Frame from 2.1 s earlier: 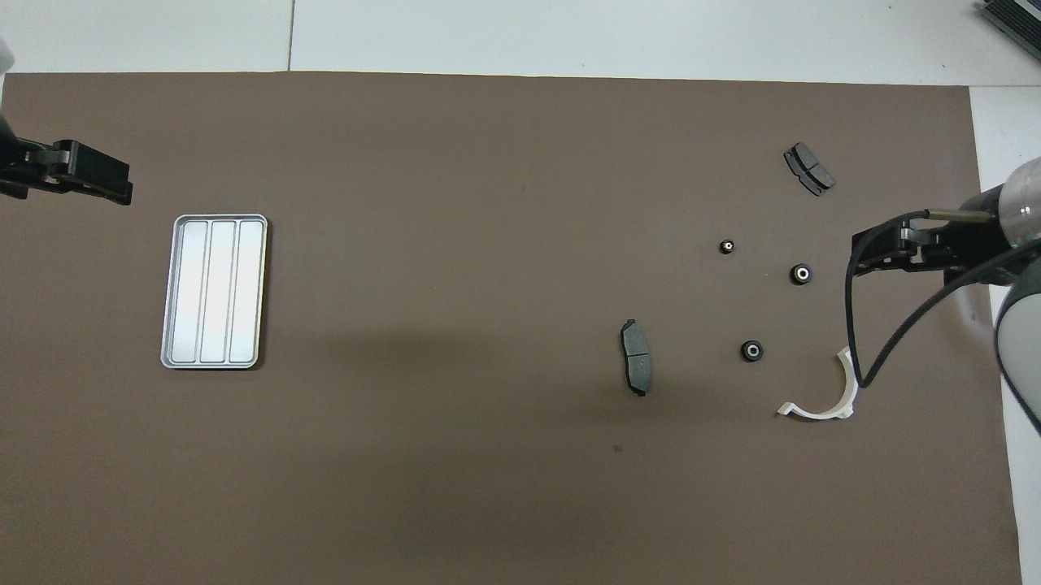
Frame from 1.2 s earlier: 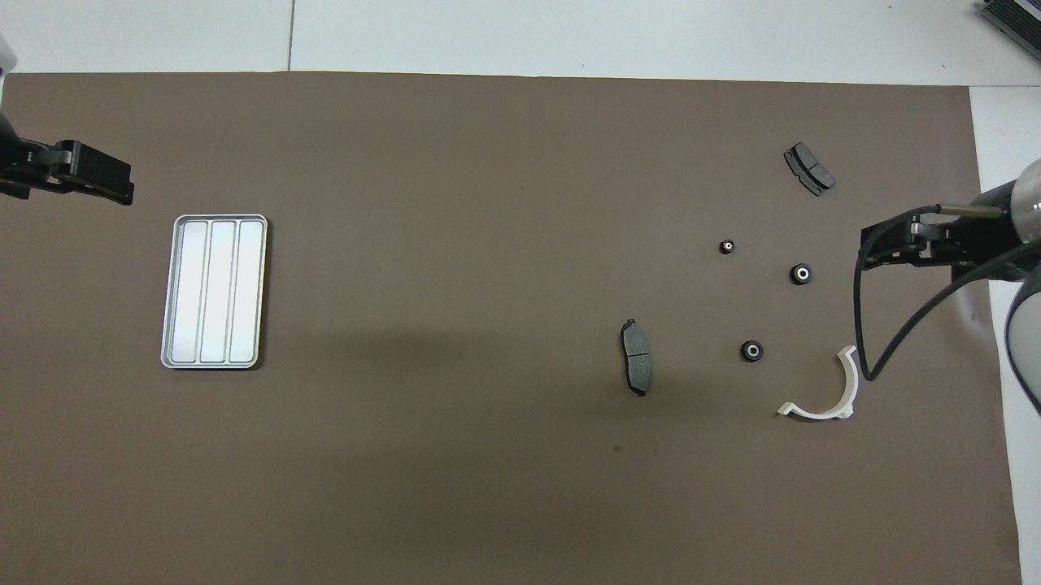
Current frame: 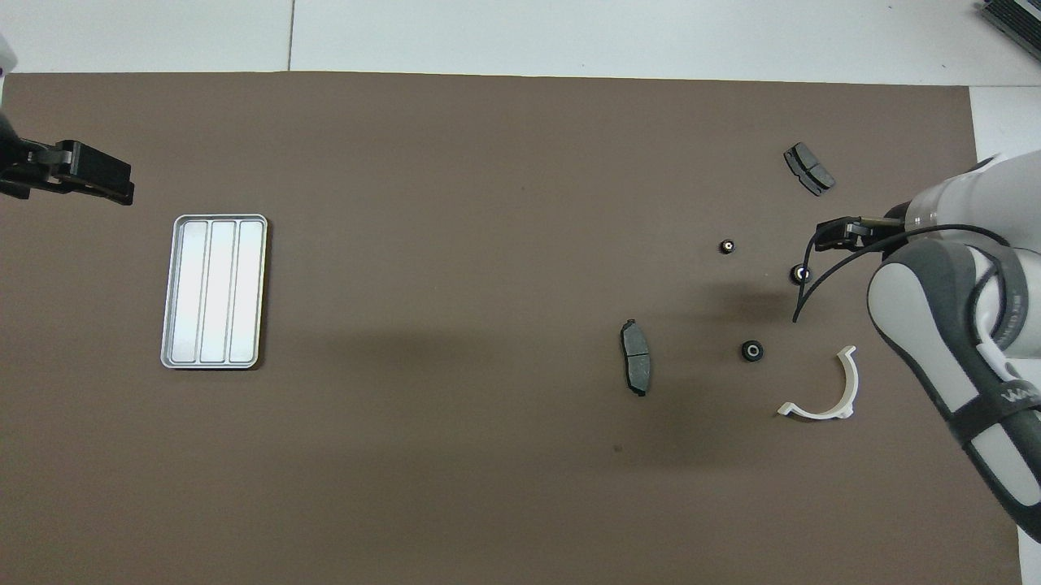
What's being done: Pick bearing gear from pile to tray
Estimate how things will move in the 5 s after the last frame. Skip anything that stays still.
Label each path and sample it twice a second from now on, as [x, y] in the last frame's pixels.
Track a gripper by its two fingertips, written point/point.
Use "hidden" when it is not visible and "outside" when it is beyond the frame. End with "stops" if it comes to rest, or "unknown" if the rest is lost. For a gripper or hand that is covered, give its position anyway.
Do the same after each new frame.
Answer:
black bearing gear: [800, 275] [800, 275] [800, 275] [800, 275] hidden hidden hidden hidden hidden hidden [459, 325]
robot's left gripper: [120, 192]/[21, 187] [120, 192]/[21, 187] [120, 192]/[22, 187] [120, 191]/[22, 186] [121, 190]/[22, 185] [121, 189]/[23, 184] [127, 183]/[29, 177] [126, 168]/[27, 162] [130, 168]/[30, 160] [137, 169]/[37, 159] [169, 181]/[75, 170]
robot's right gripper: [883, 253]/[821, 244] [849, 265]/[792, 257] [832, 274]/[784, 267] [816, 279]/[789, 275] [805, 254]/[784, 251] [693, 256]/[672, 251] [586, 276]/[566, 268] [509, 294]/[489, 285] [475, 326]/[456, 318] [489, 327]/[448, 310] [570, 296]/[515, 276]

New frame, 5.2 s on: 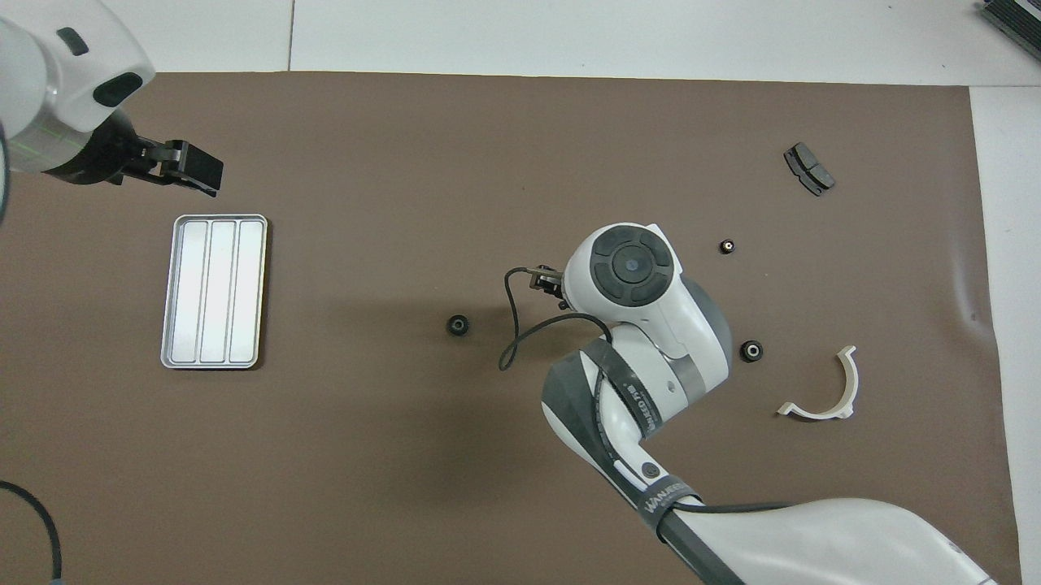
black bearing gear: [459, 325] [459, 325] [459, 325] [459, 325] [459, 325] [459, 325] [459, 325] [459, 325] [431, 300] [327, 261] [229, 253]
robot's left gripper: [210, 184]/[121, 174] [321, 193]/[245, 194] [400, 220]/[333, 223] [457, 262]/[397, 263] [469, 295]/[417, 294] [477, 312]/[430, 310] [476, 316]/[436, 314] [470, 318]/[445, 316] [450, 298]/[429, 297] [347, 247]/[324, 246] [227, 243]/[205, 240]
robot's right gripper: [615, 304]/[557, 288] [725, 323]/[665, 318] [778, 332]/[722, 333] [786, 346]/[734, 347] [770, 350]/[737, 351] [764, 336]/[744, 337] [735, 313]/[713, 314] [709, 306]/[688, 305] [663, 298]/[641, 295] [573, 291]/[551, 286] [497, 303]/[477, 296]

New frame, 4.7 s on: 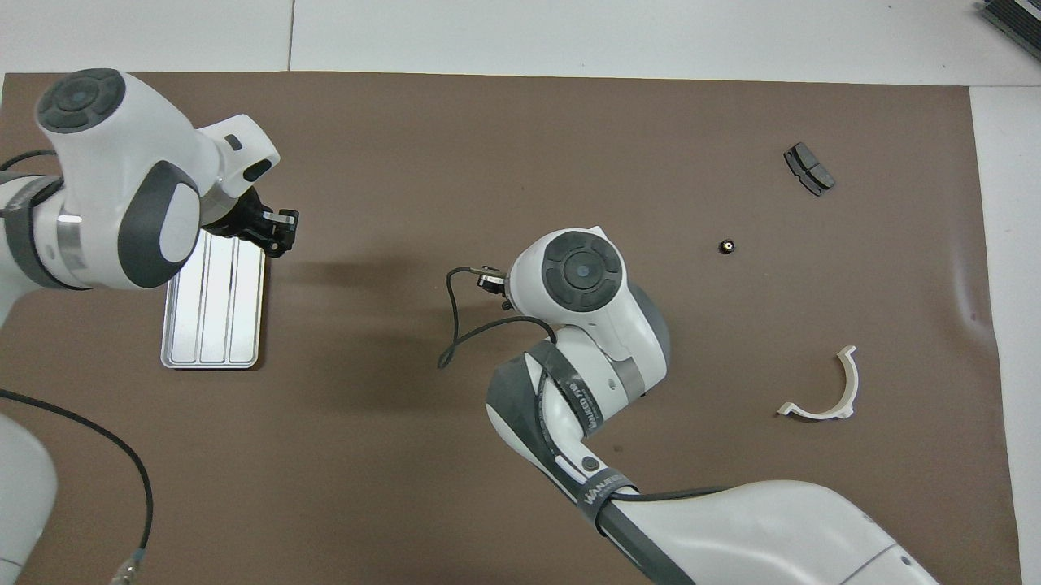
black bearing gear: [275, 247] [202, 257] [219, 264] [223, 267] hidden hidden [223, 267] [223, 267] [223, 267] [223, 267] hidden
robot's left gripper: [282, 239]/[259, 238] [212, 249]/[191, 245] [221, 256]/[199, 251] [238, 241]/[191, 232] [390, 250]/[343, 247] [472, 274]/[429, 273] [492, 280]/[454, 280] [501, 291]/[468, 290] [501, 299]/[472, 298] [492, 293]/[471, 293] [376, 246]/[353, 246]
robot's right gripper: [529, 297]/[508, 290] [496, 304]/[475, 298] [537, 284]/[484, 267] [648, 230]/[591, 216] [734, 217]/[677, 211] [753, 239]/[700, 238] [731, 243]/[716, 243] [730, 235]/[716, 234] [707, 238]/[693, 236] [677, 246]/[662, 245] [634, 260]/[619, 258]

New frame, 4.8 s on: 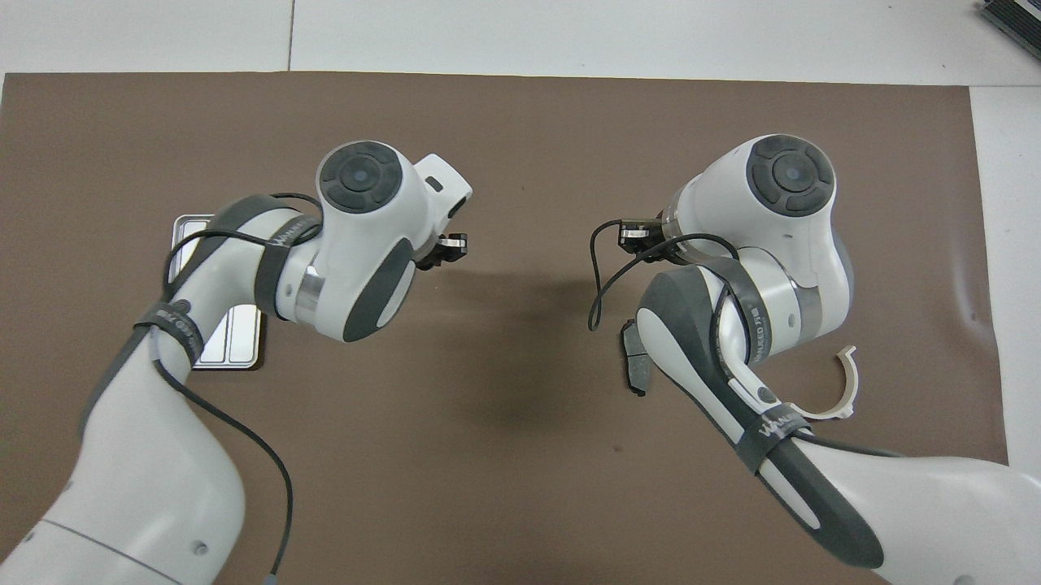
black bearing gear: hidden [240, 249] [179, 267] [208, 275] [207, 275] hidden [207, 275] stops
robot's left gripper: [441, 258]/[419, 259] [248, 248]/[225, 245] [186, 268]/[166, 262] [202, 263]/[157, 248] [264, 246]/[213, 234] [409, 260]/[357, 257] [498, 292]/[453, 292] [513, 304]/[472, 303] [515, 309]/[481, 307] [510, 308]/[487, 307] [506, 303]/[491, 302]
robot's right gripper: [658, 252]/[643, 251] [573, 285]/[558, 281] [512, 310]/[498, 306] [514, 303]/[493, 297] [590, 271]/[534, 254] [705, 267]/[640, 250] [851, 256]/[773, 242] [919, 258]/[834, 254] [918, 264]/[833, 263] [915, 273]/[829, 272] [918, 280]/[832, 275]

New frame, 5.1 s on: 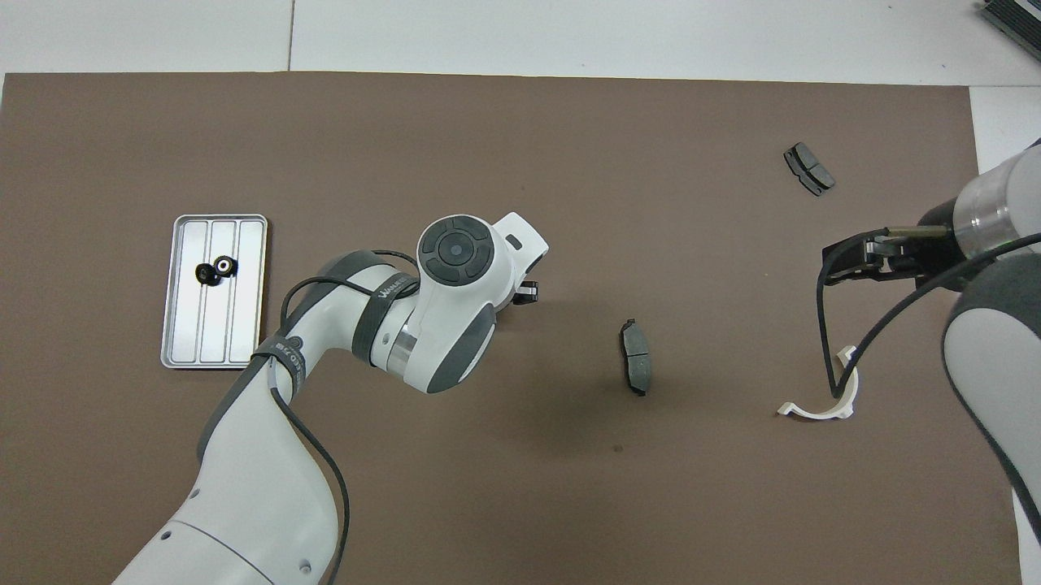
small black bearing gear: hidden hidden [233, 258] [184, 276] [208, 278] [223, 271] [229, 267] [184, 258] stops
robot's left gripper: [503, 296]/[488, 296] [410, 250]/[394, 250] [224, 257]/[209, 252] [183, 276]/[164, 266] [202, 275]/[166, 256] [207, 261]/[200, 258] [217, 257]/[211, 254] [193, 226]/[185, 224] [140, 215]/[74, 209] [125, 235]/[41, 236] [111, 223]/[24, 224]

